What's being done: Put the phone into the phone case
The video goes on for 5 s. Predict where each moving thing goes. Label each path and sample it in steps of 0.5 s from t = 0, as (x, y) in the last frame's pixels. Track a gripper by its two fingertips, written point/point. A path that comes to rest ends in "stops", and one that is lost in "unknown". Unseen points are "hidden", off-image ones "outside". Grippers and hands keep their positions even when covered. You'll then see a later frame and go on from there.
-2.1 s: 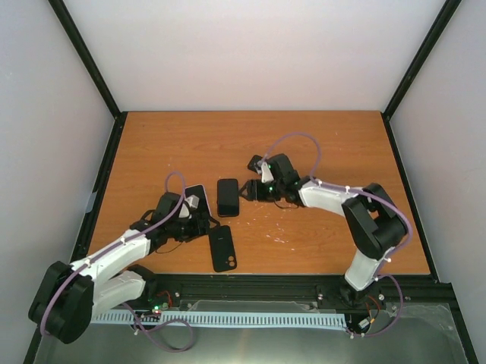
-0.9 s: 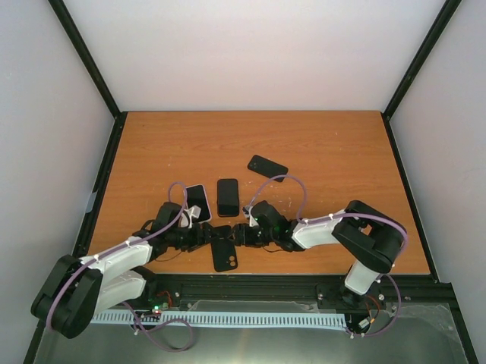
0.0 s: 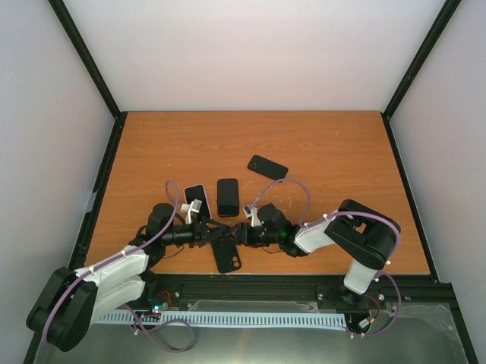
black phone case: (225, 250) (223, 250) (222, 250) (222, 250) (223, 251) (228, 249) (235, 247) stops
robot's left gripper: (221, 233)/(226, 227) (220, 223)/(229, 215) (211, 242)/(223, 232) (209, 241)/(221, 231) (208, 246)/(220, 235) (212, 243)/(220, 235) (212, 240)/(221, 232) (210, 244)/(223, 235) (214, 247)/(227, 239) (219, 238)/(232, 231) (215, 223)/(229, 215)
robot's right gripper: (223, 235)/(233, 237) (227, 232)/(236, 234) (225, 241)/(236, 241) (222, 241)/(233, 241) (220, 240)/(232, 241) (216, 234)/(225, 236) (216, 233)/(222, 236) (245, 184)/(262, 181) (260, 171)/(281, 161) (260, 173)/(277, 161) (261, 173)/(273, 163)

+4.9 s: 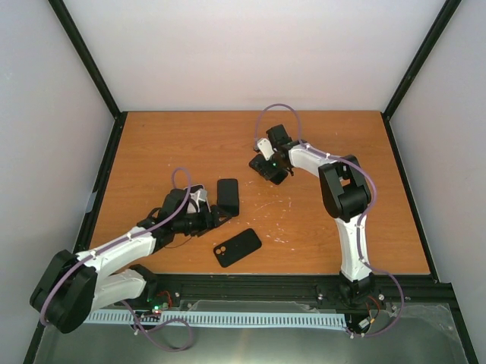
black phone: (268, 169) (270, 168) (270, 167) (270, 167) (271, 170) (271, 189) (264, 201) (258, 203) stops
robot's left gripper: (217, 223)/(231, 216) (217, 211)/(231, 203) (215, 210)/(229, 203) (212, 209)/(227, 203) (211, 209)/(226, 202) (221, 195)/(235, 187) (236, 194)/(246, 187) (243, 194)/(249, 189) (244, 201)/(252, 194) (248, 201)/(249, 200) (248, 200)/(249, 199)
robot's right gripper: (261, 174)/(273, 163) (266, 185)/(281, 177) (262, 171)/(281, 160) (263, 175)/(279, 164) (265, 177)/(280, 168) (267, 195)/(282, 189) (258, 206)/(272, 202) (252, 209)/(266, 206) (251, 207)/(265, 204) (247, 209)/(262, 204) (250, 212)/(265, 200)

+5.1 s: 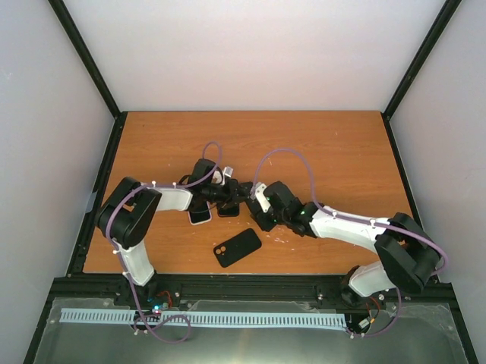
black phone: (256, 202) (258, 201) (259, 204) (253, 214) (247, 230) (249, 231) (253, 228) (254, 233) (250, 240) (241, 241) (238, 234)
robot's left gripper: (249, 198)/(250, 197) (250, 195)/(251, 194) (248, 195)/(251, 191) (229, 193)/(242, 181) (205, 237)/(216, 228) (207, 252)/(216, 246) (210, 253)/(218, 248) (215, 251)/(218, 249) (224, 228)/(224, 228) (211, 229)/(219, 226) (211, 235)/(219, 231)
robot's right gripper: (252, 215)/(263, 205) (252, 215)/(261, 203) (257, 204)/(258, 203) (257, 209)/(258, 208) (255, 230)/(256, 230) (260, 227)/(261, 227) (263, 223)/(264, 223) (262, 226)/(263, 225) (262, 240)/(263, 240) (247, 236)/(247, 236) (245, 231)/(246, 231)

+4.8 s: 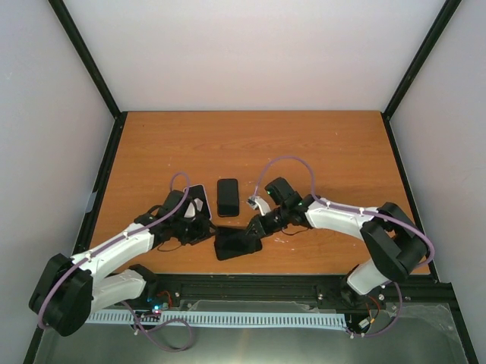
black phone case: (238, 244) (228, 246) (225, 246) (225, 246) (225, 245) (225, 243) (225, 242) (226, 242) (223, 243) (217, 244) (216, 244)
black phone: (238, 238) (238, 229) (236, 229) (232, 234) (226, 238) (226, 241) (226, 242) (226, 242) (223, 243) (217, 244) (216, 244)
robot's right gripper: (244, 234)/(245, 234) (248, 225)/(249, 225) (246, 230)/(247, 231) (243, 233)/(244, 233) (233, 239)/(234, 240) (231, 244)/(234, 245) (230, 248)/(240, 248) (228, 243)/(243, 240) (218, 243)/(233, 240) (215, 240)/(226, 244) (213, 235)/(220, 240)

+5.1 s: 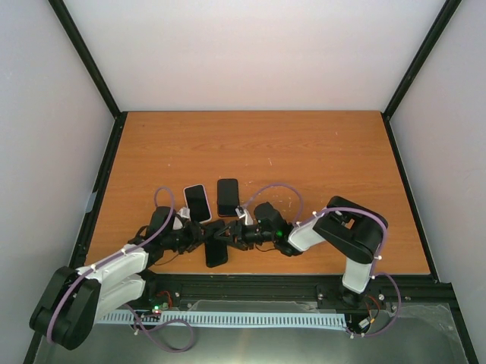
black phone case: (216, 243) (216, 242) (216, 241) (215, 240) (222, 231) (228, 211) (230, 208) (230, 204) (230, 199) (230, 198) (233, 202)
black phone: (216, 243) (216, 242) (216, 241) (215, 240) (222, 231) (228, 211) (230, 208) (230, 204) (230, 199) (230, 198) (233, 202)
robot's left gripper: (207, 238)/(213, 232) (207, 238)/(214, 231) (208, 237)/(214, 230) (209, 237)/(215, 230) (210, 227)/(218, 219) (216, 221)/(220, 217) (219, 220)/(220, 219) (220, 216)/(220, 215) (220, 212)/(221, 211) (220, 211)/(220, 210) (222, 217)/(223, 216)
robot's right gripper: (214, 236)/(221, 240) (218, 237)/(220, 238) (218, 235)/(221, 237) (218, 235)/(220, 236) (228, 227)/(228, 228) (236, 208)/(236, 208) (237, 205)/(238, 205) (233, 211)/(236, 215) (236, 220)/(237, 221) (236, 217)/(237, 218) (238, 213)/(241, 215)

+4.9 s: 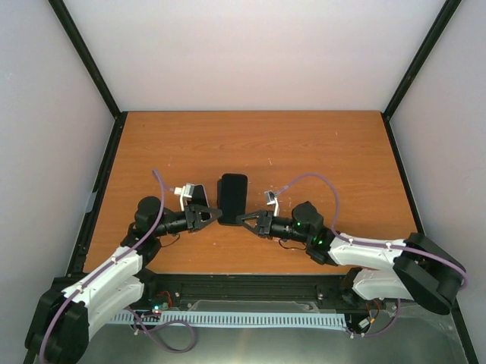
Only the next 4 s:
black phone case: (232, 199) (237, 209) (238, 210) (248, 210) (273, 209) (281, 206) stops
black phone: (232, 199) (237, 209) (238, 210) (248, 210) (273, 209) (281, 206) stops
robot's left gripper: (221, 213)/(222, 213) (223, 221)/(223, 221) (224, 221)/(224, 222) (221, 214)/(225, 214) (211, 206)/(224, 205) (203, 202)/(219, 200) (197, 193)/(215, 189) (179, 169)/(201, 166) (181, 174)/(202, 171)
robot's right gripper: (237, 218)/(239, 219) (245, 193)/(249, 195) (252, 190)/(253, 190) (258, 191)/(259, 191) (282, 194)/(284, 195) (291, 187)/(293, 188) (297, 170)/(308, 173) (309, 168)/(332, 170) (311, 184)/(333, 187)

